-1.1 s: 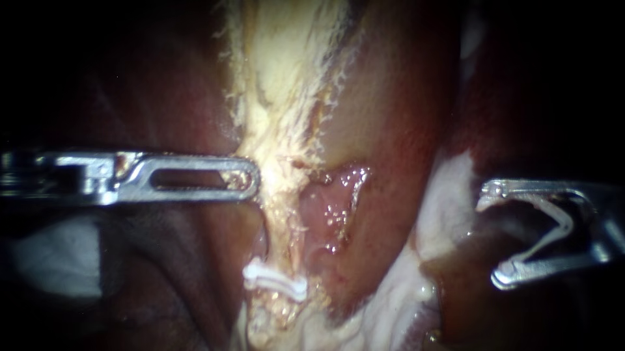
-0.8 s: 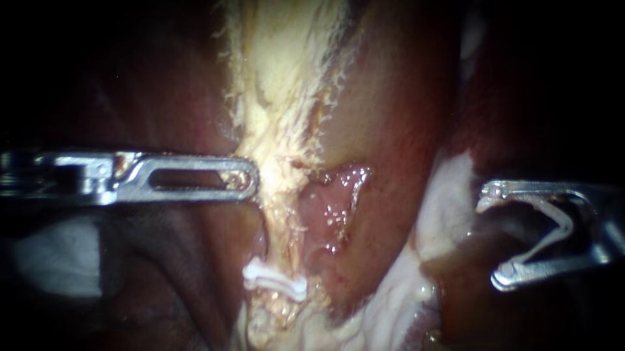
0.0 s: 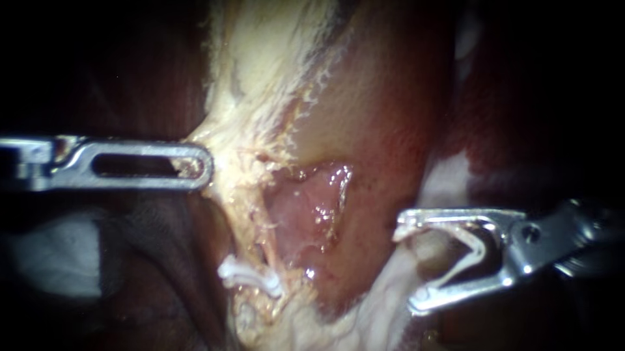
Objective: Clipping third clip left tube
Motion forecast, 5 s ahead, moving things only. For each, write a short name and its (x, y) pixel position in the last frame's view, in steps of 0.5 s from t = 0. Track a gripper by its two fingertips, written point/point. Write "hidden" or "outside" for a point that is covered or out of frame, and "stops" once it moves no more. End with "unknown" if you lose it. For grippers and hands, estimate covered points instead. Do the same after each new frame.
white surgical clip: (446, 256) (345, 261) (302, 252) (281, 255) (264, 257) (258, 249) (263, 248) (258, 263) (254, 278) (236, 287) (223, 264)
white surgical clip: (250, 277) (249, 277) (247, 277) (244, 277) (235, 278) (233, 277) (236, 279) (237, 285) (238, 292) (233, 295) (240, 288)
left gripper: (212, 168)/(207, 162) (211, 169)/(206, 163) (210, 171)/(205, 165) (210, 171)/(205, 165) (212, 177)/(207, 171) (214, 184)/(209, 177) (213, 185)/(208, 178) (212, 185)/(207, 178) (211, 185)/(206, 178) (212, 184)/(207, 177) (217, 184)/(212, 177)
right gripper: (399, 220)/(412, 307) (303, 230)/(311, 305) (266, 223)/(270, 292) (247, 228)/(252, 294) (237, 229)/(232, 296) (237, 217)/(222, 287) (241, 216)/(224, 285) (230, 235)/(222, 303) (219, 253)/(221, 322) (199, 264)/(207, 332) (185, 241)/(193, 307)

